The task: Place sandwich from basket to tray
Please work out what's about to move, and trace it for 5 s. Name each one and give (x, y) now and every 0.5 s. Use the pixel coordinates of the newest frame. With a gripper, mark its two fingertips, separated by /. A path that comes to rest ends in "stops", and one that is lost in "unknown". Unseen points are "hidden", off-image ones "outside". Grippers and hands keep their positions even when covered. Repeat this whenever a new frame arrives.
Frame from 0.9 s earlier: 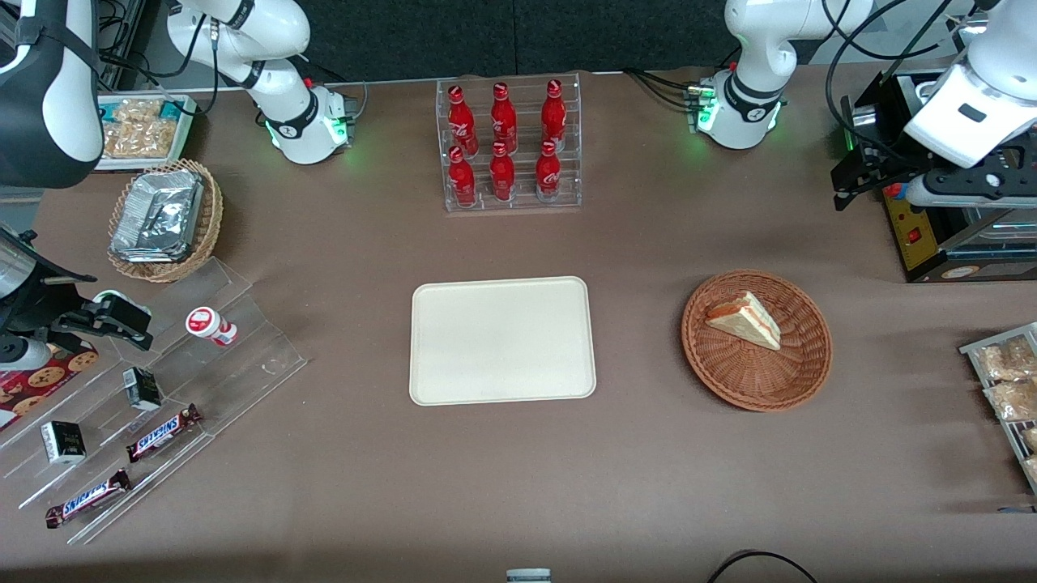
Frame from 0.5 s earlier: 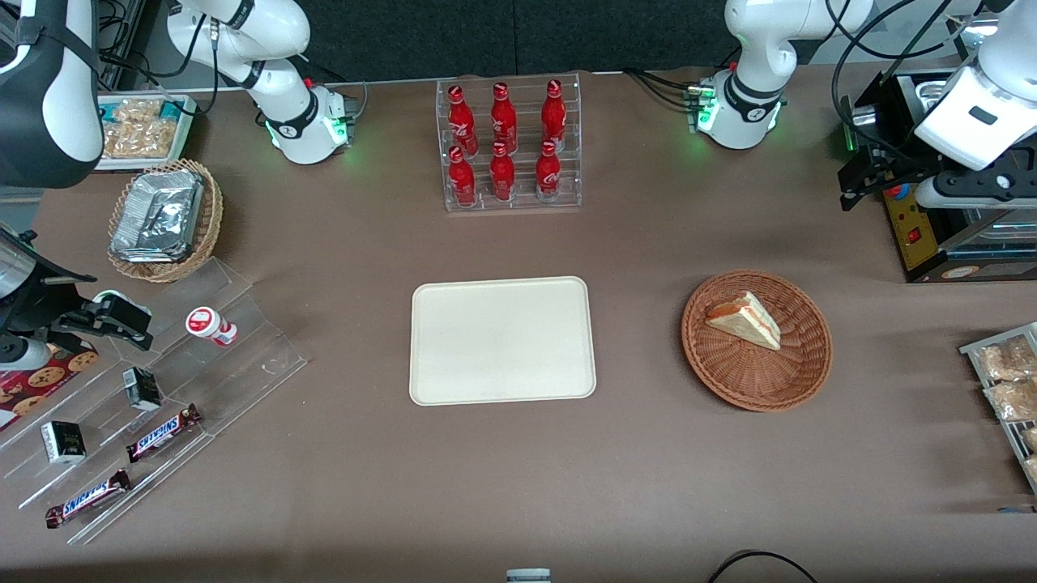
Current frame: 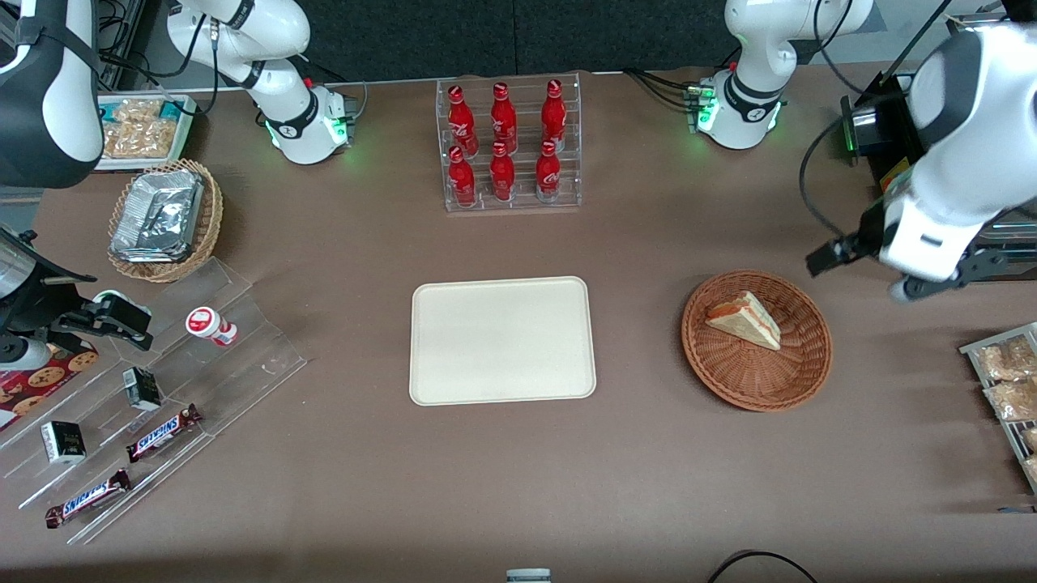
triangular sandwich: (745, 319) (745, 319) (745, 319) (745, 319) (745, 319) (753, 319) (692, 323) (597, 329) (520, 336) (505, 341) (504, 342)
gripper: (813, 272)/(865, 252) (780, 328)/(813, 295) (759, 334)/(781, 298) (752, 339)/(765, 300) (739, 335)/(746, 310) (747, 324)/(755, 311) (688, 298)/(698, 293) (570, 299)/(579, 297) (515, 323)/(525, 322) (503, 335)/(514, 335) (493, 338)/(522, 337)

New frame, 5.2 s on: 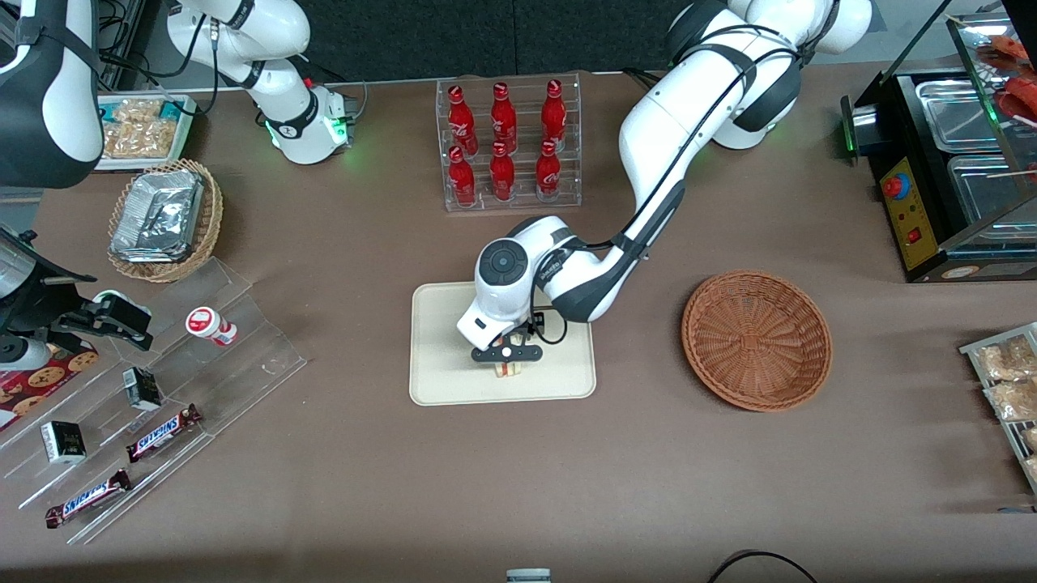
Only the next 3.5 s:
gripper: (488, 339)/(526, 337) (514, 344)/(562, 337) (615, 322)/(668, 317) (749, 282)/(803, 282) (816, 218)/(876, 215) (838, 199)/(904, 196) (820, 191)/(889, 192) (829, 195)/(896, 196)

